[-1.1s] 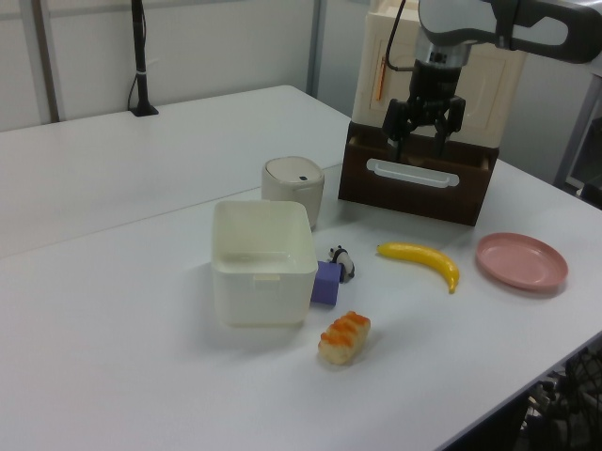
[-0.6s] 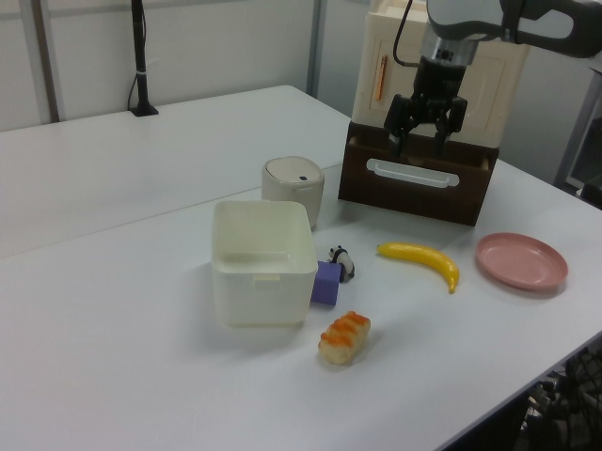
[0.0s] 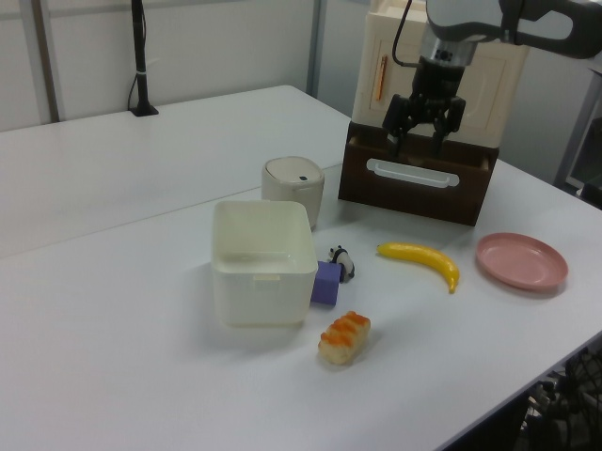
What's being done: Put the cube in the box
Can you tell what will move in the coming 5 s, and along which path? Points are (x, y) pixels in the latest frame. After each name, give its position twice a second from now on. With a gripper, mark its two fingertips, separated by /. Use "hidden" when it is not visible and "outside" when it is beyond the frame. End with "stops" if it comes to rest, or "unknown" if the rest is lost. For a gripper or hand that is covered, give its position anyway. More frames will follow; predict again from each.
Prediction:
purple cube: (325, 283) (325, 283) (325, 283) (325, 283) (325, 283) (325, 283) (325, 283) (325, 280) (331, 247) (331, 203) (285, 227)
gripper: (431, 153)/(393, 155) (418, 165)/(386, 171) (416, 179)/(403, 195) (390, 196)/(383, 220) (349, 225)/(344, 251) (330, 245)/(329, 273) (326, 260)/(327, 288) (329, 269)/(330, 286) (336, 237)/(336, 254) (345, 188)/(341, 206) (308, 169)/(302, 189)

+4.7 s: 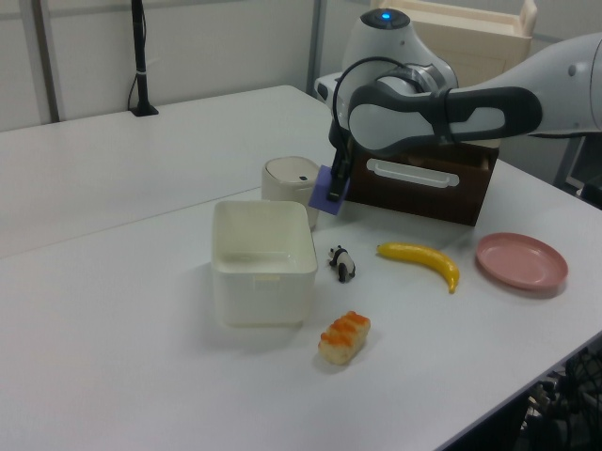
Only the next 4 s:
purple cube: (328, 191) (262, 245) (238, 271) stops
gripper: (337, 181)/(333, 199) (296, 164)/(286, 192) (294, 163)/(279, 194) (354, 183)/(327, 208) (429, 160)/(392, 172) (433, 160)/(395, 168) (419, 165)/(381, 170) (411, 162)/(373, 167) (407, 150)/(369, 154)

